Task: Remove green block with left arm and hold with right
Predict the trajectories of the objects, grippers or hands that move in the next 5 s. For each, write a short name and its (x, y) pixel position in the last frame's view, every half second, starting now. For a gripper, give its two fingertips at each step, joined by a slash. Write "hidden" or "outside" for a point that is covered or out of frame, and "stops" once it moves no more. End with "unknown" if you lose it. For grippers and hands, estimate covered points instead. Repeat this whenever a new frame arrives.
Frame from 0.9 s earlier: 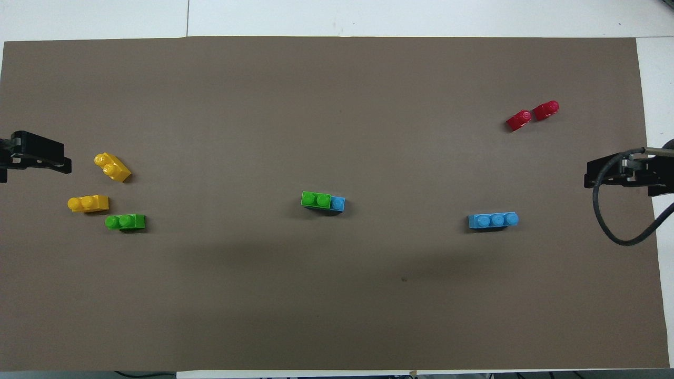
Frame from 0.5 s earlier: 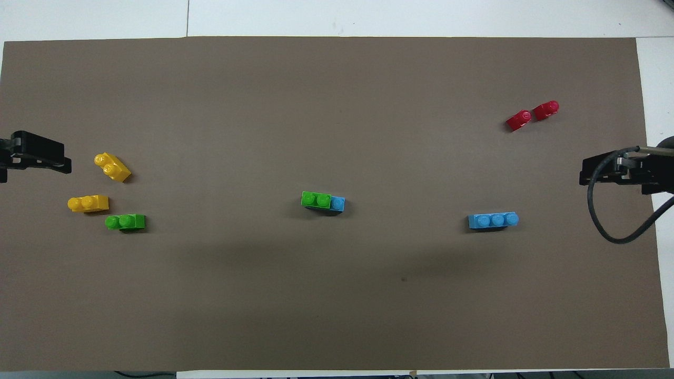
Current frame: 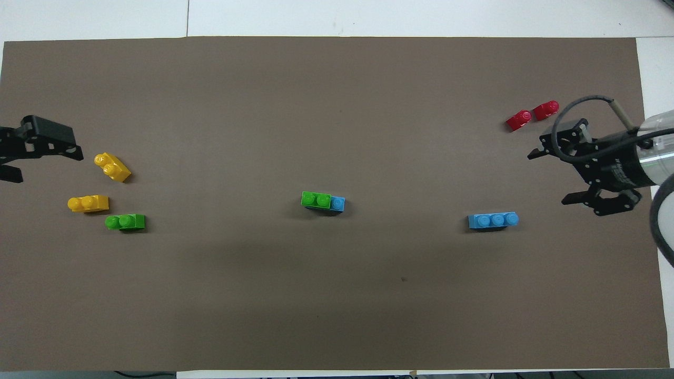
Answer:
green block: (316, 200) (316, 200) (316, 200) (316, 200) (316, 200) (316, 200) (314, 203) (313, 205) (307, 203) (276, 198) (223, 186)
robot's left gripper: (76, 153)/(18, 174) (181, 146)/(154, 194) (238, 176)/(229, 227) (282, 178)/(284, 224) (291, 172)/(295, 214) (303, 181)/(308, 220) (307, 183)/(312, 221) (306, 184)/(311, 221) (309, 197)/(310, 211) (291, 193)/(292, 208) (220, 177)/(216, 193)
robot's right gripper: (563, 197)/(531, 156) (441, 198)/(429, 154) (389, 207)/(384, 167) (358, 213)/(359, 175) (342, 215)/(345, 178) (336, 218)/(339, 182) (330, 212)/(330, 196) stops

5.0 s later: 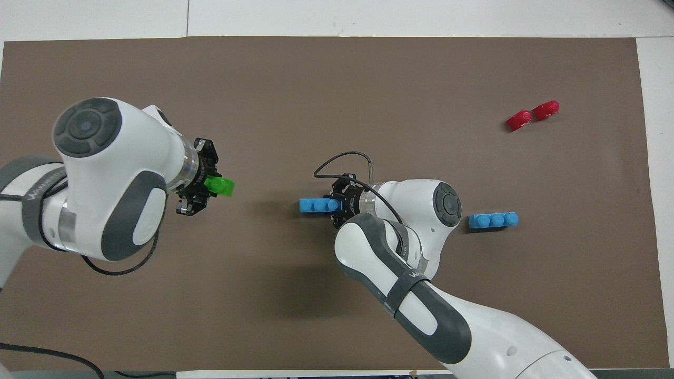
green block: (218, 185) (158, 187) (157, 193) (159, 192) stops
long blue block: (321, 206) (349, 187) (429, 151) (468, 155) (487, 172) stops
robot's left gripper: (215, 176)/(211, 192) (154, 175)/(147, 188) (157, 181)/(148, 192) (163, 181)/(153, 191) (166, 182)/(156, 191) (171, 174)/(144, 197) (149, 151)/(115, 178) (105, 149)/(57, 167) (73, 170)/(16, 183) (62, 175)/(1, 187) (64, 176)/(3, 183)
robot's right gripper: (327, 211)/(327, 198) (351, 195)/(349, 181) (448, 157)/(446, 142) (484, 163)/(481, 149) (492, 177)/(489, 164) (491, 181)/(488, 168) (505, 186)/(493, 149) (540, 181)/(516, 141) (609, 188)/(559, 168) (645, 198)/(587, 193) (658, 201)/(596, 196)

